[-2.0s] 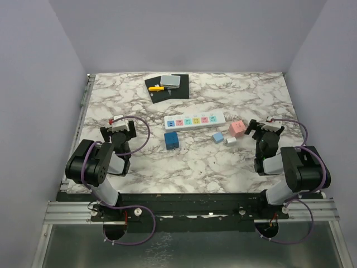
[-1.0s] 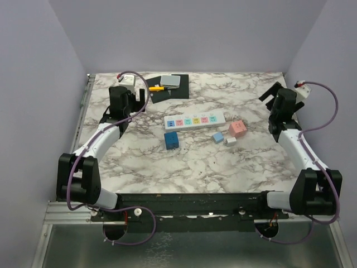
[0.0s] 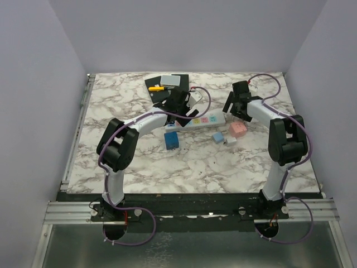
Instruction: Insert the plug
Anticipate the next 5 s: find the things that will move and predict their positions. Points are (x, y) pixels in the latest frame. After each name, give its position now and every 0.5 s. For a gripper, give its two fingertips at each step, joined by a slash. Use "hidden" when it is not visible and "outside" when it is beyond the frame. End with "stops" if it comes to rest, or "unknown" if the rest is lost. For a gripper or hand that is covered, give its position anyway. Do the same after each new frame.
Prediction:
dark blue cube adapter: (172, 140) (172, 140) (172, 140) (172, 142) (174, 150) (177, 156) (177, 156) (177, 160) stops
white power strip: (195, 121) (195, 121) (195, 121) (195, 123) (195, 131) (197, 135) (200, 140) (203, 148) stops
pink cube adapter: (238, 128) (238, 129) (239, 133) (244, 144) (247, 149) (247, 149) (247, 152) (247, 161) stops
small light blue plug: (218, 137) (218, 137) (218, 137) (218, 137) (218, 138) (220, 141) (222, 149) (223, 161) (223, 164) stops
small white plug: (231, 142) (231, 142) (231, 143) (231, 146) (231, 147) (232, 147) (233, 149) (236, 157) (237, 160) stops
robot's left gripper: (173, 106)/(185, 119) (180, 109)/(188, 124) (181, 106)/(189, 122) (183, 110)/(189, 124) (188, 123)/(191, 136) (191, 128)/(193, 141) (192, 130)/(194, 143) (191, 137)/(193, 154) (176, 145)/(178, 164) (171, 151)/(172, 170) (175, 152)/(175, 168)
robot's right gripper: (228, 112)/(244, 118) (229, 112)/(244, 120) (231, 119)/(244, 126) (240, 137)/(252, 143) (243, 134)/(259, 143) (232, 118)/(246, 127) (236, 129)/(244, 135) (243, 143)/(255, 153) (240, 132)/(256, 144) (222, 137)/(240, 144) (212, 140)/(228, 145)

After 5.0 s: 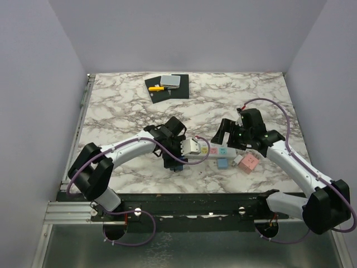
dark blue cube adapter: (176, 163) (175, 161) (176, 150) (176, 151) (177, 151) (182, 145) (183, 138) (179, 137) (179, 134) (176, 178) (176, 213)
robot's left gripper: (175, 153)/(175, 168) (173, 158)/(173, 169) (175, 143)/(172, 156) (176, 145)/(171, 157) (176, 147)/(171, 156) (176, 143)/(169, 160) (170, 133)/(174, 158) (174, 130)/(181, 154) (175, 135)/(178, 144) (174, 138)/(175, 141) (171, 153)/(171, 176)
robot's right gripper: (212, 141)/(228, 145) (207, 142)/(221, 144) (191, 145)/(199, 140) (176, 151)/(186, 141) (170, 155)/(180, 146) (176, 150)/(186, 143) (180, 140)/(190, 135) (172, 139)/(183, 135) (170, 140)/(181, 137) (171, 138)/(188, 134) (183, 155)/(202, 151)

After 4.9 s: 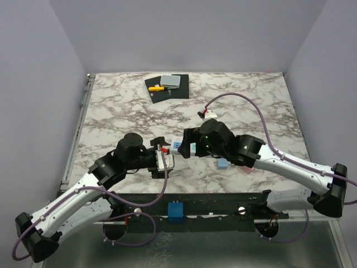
dark blue cube adapter: (176, 212) (176, 216) (176, 217) (175, 218) (174, 191) (172, 164) (168, 142) (164, 138) (159, 136) (157, 136) (161, 137)
robot's left gripper: (172, 147)/(174, 169) (168, 154)/(168, 176) (160, 140)/(167, 160) (152, 137)/(162, 156) (150, 135)/(159, 156) (151, 135)/(156, 158) (154, 131)/(163, 155) (159, 128)/(167, 152) (156, 122)/(166, 148) (156, 125)/(163, 142) (157, 125)/(163, 141)
robot's right gripper: (179, 149)/(197, 145) (176, 195)/(192, 183) (181, 223)/(188, 201) (177, 228)/(179, 205) (174, 209)/(178, 195) (172, 168)/(180, 156) (167, 147)/(177, 139) (165, 142)/(171, 136) (163, 139)/(163, 134) (162, 139)/(159, 134) (169, 124)/(177, 113)

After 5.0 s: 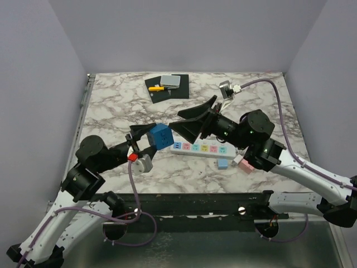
dark blue cube adapter: (161, 137) (162, 134) (162, 132) (180, 136) (197, 143) (206, 149) (212, 155) (208, 159) (191, 150) stops
robot's left gripper: (157, 125)/(163, 141) (159, 124)/(163, 139) (160, 124)/(163, 139) (162, 124)/(167, 147) (173, 118)/(180, 136) (176, 120)/(184, 134) (171, 123)/(179, 136) (167, 127)/(176, 141) (138, 110)/(154, 119) (131, 119)/(147, 127) (130, 120)/(146, 129)
robot's right gripper: (169, 124)/(177, 113) (163, 134)/(179, 123) (156, 138)/(169, 130) (171, 140)/(182, 136) (204, 144)/(217, 144) (209, 153)/(222, 153) (208, 155)/(220, 155) (202, 159)/(215, 158) (186, 150)/(198, 149) stops

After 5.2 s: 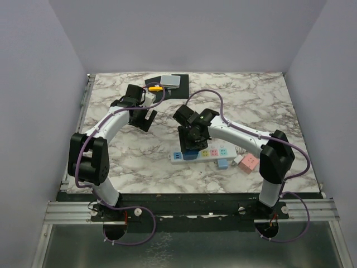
dark blue cube adapter: (190, 151) (188, 152) (188, 152) (188, 152) (188, 152) (188, 151) (188, 150) (187, 153) (187, 157) stops
robot's left gripper: (130, 120)/(146, 129) (130, 120)/(146, 129) (129, 120)/(145, 128) (128, 119)/(145, 128) (128, 119)/(144, 128) (127, 118)/(144, 127) (126, 117)/(143, 126) (126, 118)/(143, 126) (126, 117)/(143, 126) (125, 115)/(142, 124) (125, 110)/(142, 119)
robot's right gripper: (185, 152)/(197, 150) (182, 153)/(195, 151) (183, 153)/(195, 151) (182, 153)/(195, 152) (182, 153)/(195, 152) (182, 153)/(195, 152) (182, 148)/(194, 147) (180, 154)/(193, 152) (181, 156)/(193, 155) (181, 157)/(194, 156) (176, 163)/(195, 160)

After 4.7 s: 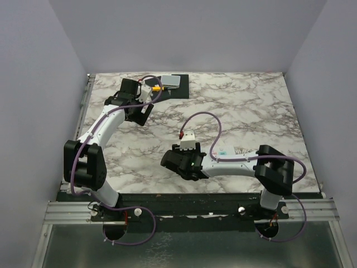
pink cube adapter: hidden hidden hidden (249, 165) (245, 160) (237, 149) (228, 137) (207, 131) (176, 129) (173, 135) (171, 130)
robot's left gripper: (125, 112)/(142, 121) (125, 109)/(142, 118) (126, 102)/(144, 111) (132, 103)/(149, 113) (133, 104)/(150, 114) (133, 103)/(150, 113) (143, 102)/(156, 115) (164, 109)/(166, 133) (173, 118)/(170, 139) (174, 125)/(171, 137) (171, 120)/(171, 136)
robot's right gripper: (179, 157)/(194, 156) (181, 163)/(201, 160) (227, 167)/(247, 175) (239, 162)/(258, 173) (245, 158)/(261, 168) (242, 157)/(253, 163) (234, 141)/(247, 145) (195, 126)/(205, 126) (174, 129)/(182, 125) (170, 134)/(177, 128) (169, 132)/(182, 126)

